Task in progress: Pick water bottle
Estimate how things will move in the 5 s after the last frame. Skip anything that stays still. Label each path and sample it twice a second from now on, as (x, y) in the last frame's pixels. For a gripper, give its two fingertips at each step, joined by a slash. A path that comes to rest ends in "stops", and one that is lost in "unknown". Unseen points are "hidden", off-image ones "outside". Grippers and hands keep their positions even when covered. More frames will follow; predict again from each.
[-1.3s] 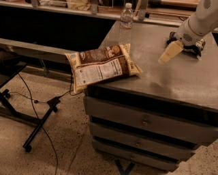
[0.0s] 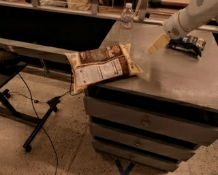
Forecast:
clear plastic water bottle: (126, 25) (126, 25) (126, 25) (126, 25) (126, 25) (126, 25) (126, 25) (126, 25) (126, 25) (123, 25) (120, 25)
robot gripper with yellow fingers: (149, 52)/(167, 35) (142, 49)/(161, 32) (136, 47)/(155, 30) (130, 45)/(150, 28) (125, 42)/(145, 25) (121, 40)/(140, 23) (118, 37)/(137, 21) (117, 36)/(136, 20) (116, 35)/(133, 20) (116, 31)/(128, 21) (116, 28)/(122, 23)

